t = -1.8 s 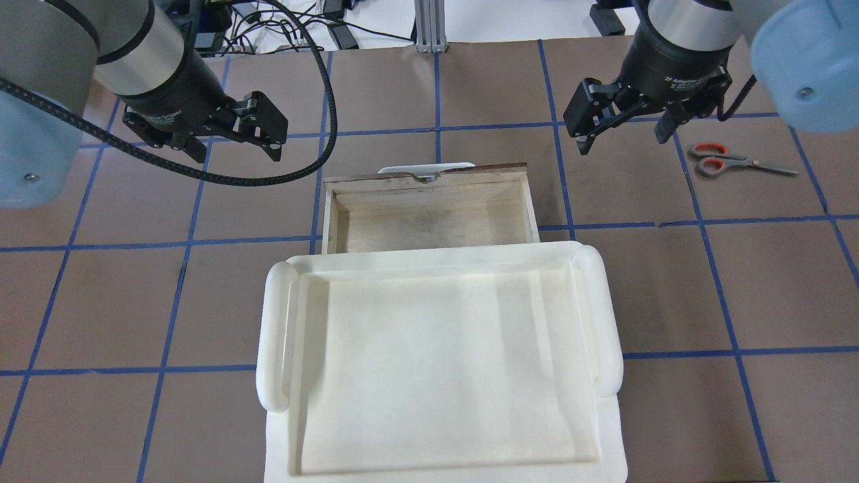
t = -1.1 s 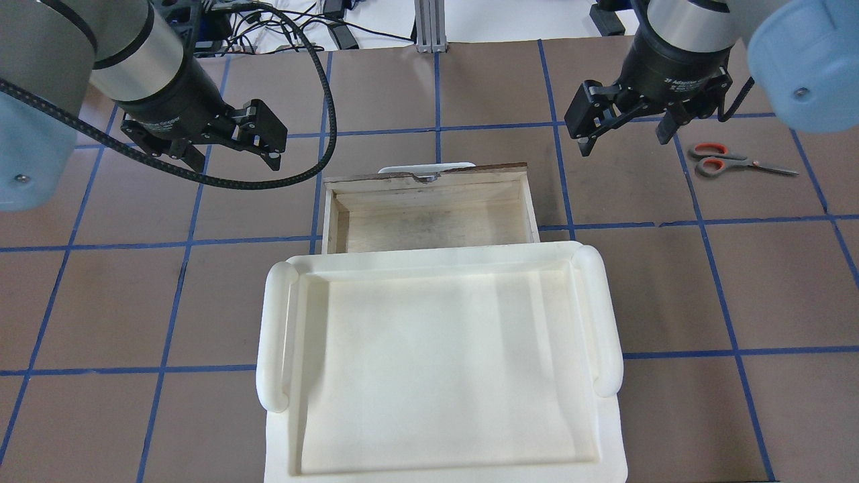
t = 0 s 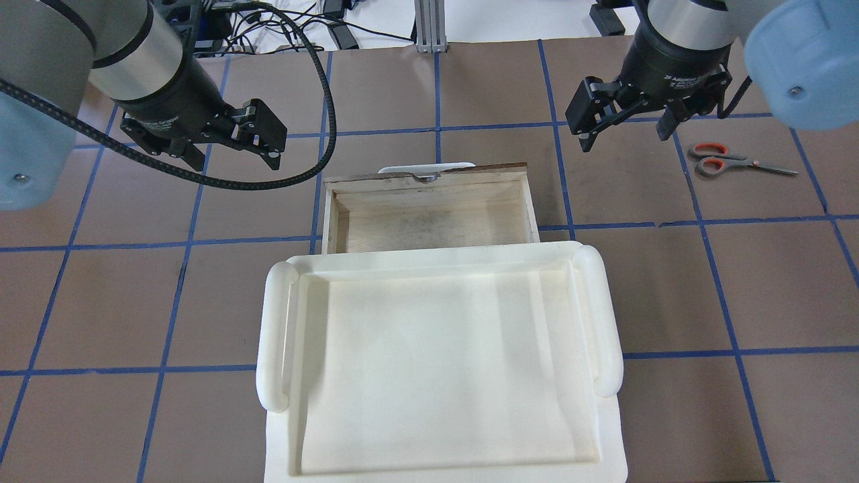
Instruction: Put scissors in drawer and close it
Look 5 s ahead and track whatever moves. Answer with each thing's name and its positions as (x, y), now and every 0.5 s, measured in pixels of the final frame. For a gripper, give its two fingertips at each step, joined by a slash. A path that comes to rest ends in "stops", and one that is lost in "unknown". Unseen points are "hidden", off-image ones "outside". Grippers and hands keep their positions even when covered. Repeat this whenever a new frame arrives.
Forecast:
robot's right gripper: (587, 145)/(658, 135) (588, 147)/(658, 136) (591, 149)/(659, 133) (633, 146)/(689, 121) (665, 143)/(698, 104) (722, 151)/(730, 108) (742, 156)/(740, 115) (758, 164)/(753, 123) (764, 174)/(757, 134) (763, 182)/(753, 145) (759, 182)/(748, 146)

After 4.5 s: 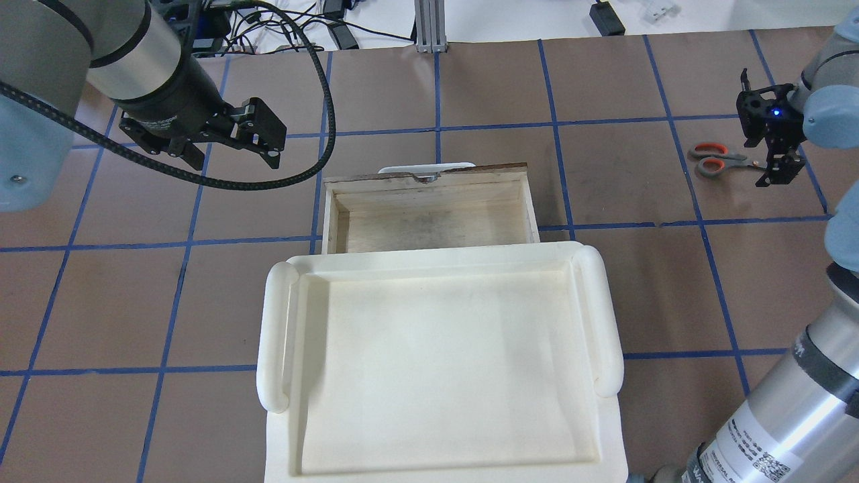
orange and gray scissors: (735, 162) (736, 164) (736, 166) (737, 168) (733, 152) (710, 137) (634, 128) (552, 149) (473, 171) (443, 203) (431, 221)
robot's right gripper: (763, 182)/(753, 145) (758, 182)/(747, 146) (750, 183)/(739, 148) (745, 176)/(739, 159) (748, 163)/(743, 148) (724, 142)/(717, 127) (644, 137)/(639, 121) (551, 155)/(551, 137) (479, 185)/(485, 167) (444, 219)/(451, 201) (434, 236)/(439, 218)

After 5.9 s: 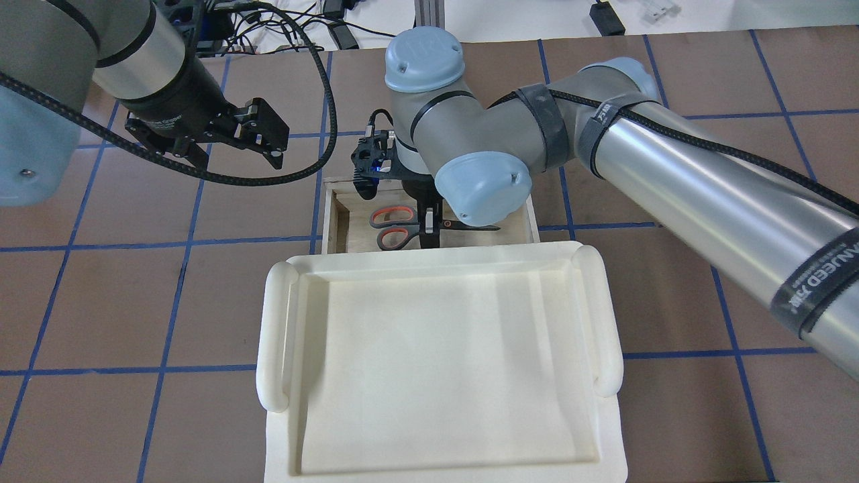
robot's left gripper: (208, 165)/(277, 163) (207, 166)/(276, 164) (208, 166)/(276, 164) (208, 166)/(277, 163) (211, 165)/(279, 162) (236, 156)/(300, 152) (315, 128)/(374, 123) (377, 119)/(430, 115) (400, 145)/(448, 144) (406, 165)/(454, 165) (408, 176)/(455, 176)
robot's right gripper: (432, 239)/(433, 221) (433, 240)/(434, 218) (433, 229)/(444, 180) (469, 181)/(504, 137) (514, 164)/(568, 131) (544, 153)/(609, 130) (582, 139)/(649, 123) (598, 135)/(666, 120) stops

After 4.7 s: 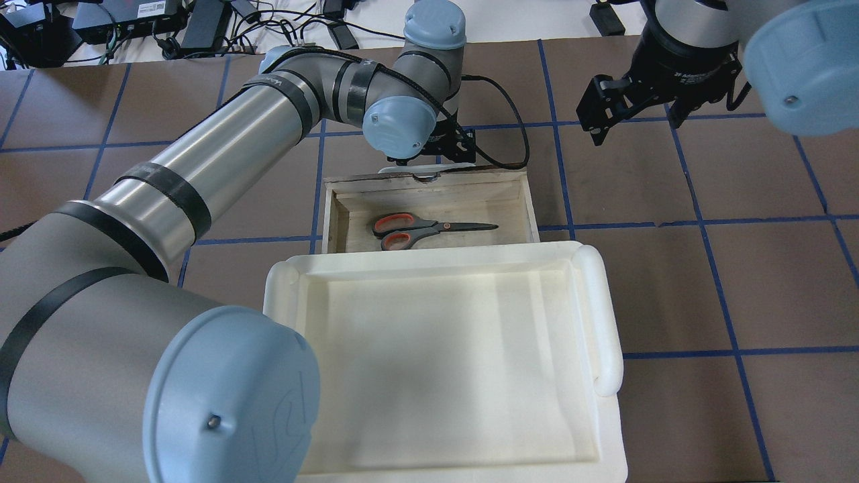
orange and gray scissors: (425, 231) (427, 233) (428, 238) (427, 247) (427, 252) hidden hidden hidden hidden hidden hidden
wooden drawer with white handle: (429, 217) (430, 220) (431, 225) (432, 236) (432, 254) (431, 272) hidden hidden hidden hidden hidden
robot's left gripper: (406, 169)/(454, 170) (408, 177)/(455, 177) (408, 177)/(456, 178) (408, 181)/(459, 181) (402, 194)/(454, 195) (391, 220)/(445, 222) (393, 245)/(449, 248) (391, 251)/(448, 256) (394, 180)/(451, 184) (364, 124)/(429, 127) (306, 110)/(375, 110)
robot's right gripper: (598, 138)/(669, 123) (589, 138)/(660, 124) (586, 139)/(656, 126) (586, 141)/(656, 127) (585, 148)/(654, 135) (585, 150)/(653, 137) stops

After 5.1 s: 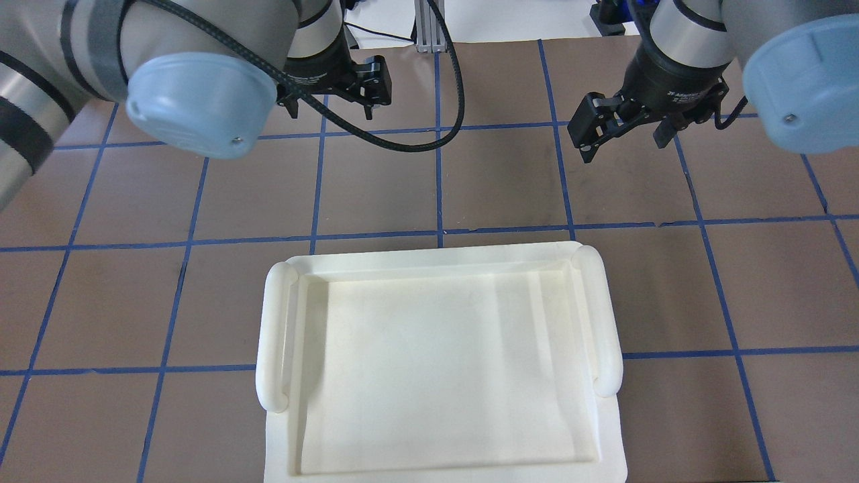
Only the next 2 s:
robot's left gripper: (295, 112)/(364, 112) (206, 160)/(281, 161) (193, 167)/(265, 160) (175, 165)/(249, 161) (178, 165)/(252, 163)

